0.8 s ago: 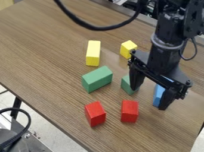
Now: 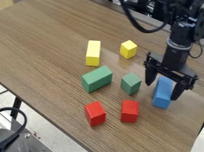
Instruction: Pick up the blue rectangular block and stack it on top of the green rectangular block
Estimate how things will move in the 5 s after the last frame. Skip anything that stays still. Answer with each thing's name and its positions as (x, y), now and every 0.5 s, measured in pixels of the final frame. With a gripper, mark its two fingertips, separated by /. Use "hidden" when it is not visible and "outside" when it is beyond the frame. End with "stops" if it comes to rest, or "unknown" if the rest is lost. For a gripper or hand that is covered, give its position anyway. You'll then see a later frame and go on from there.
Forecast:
blue rectangular block: (163, 92) (159, 92) (155, 91) (118, 66) (81, 51) (71, 57) (77, 62) (87, 62) (95, 61) (93, 67) (91, 70)
black robot gripper: (148, 85)/(173, 100) (146, 90)/(169, 99) (144, 95)/(165, 98) (106, 70)/(128, 74) (68, 54)/(90, 60) (57, 58)/(75, 66) (64, 62)/(79, 70) (75, 61)/(88, 70) (83, 61)/(96, 70) (80, 66)/(93, 75) (79, 66)/(96, 77)

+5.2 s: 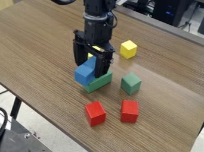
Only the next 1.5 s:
black robot gripper: (79, 65)/(98, 77) (85, 61)/(105, 74) (83, 66)/(105, 80) (80, 70)/(105, 86)

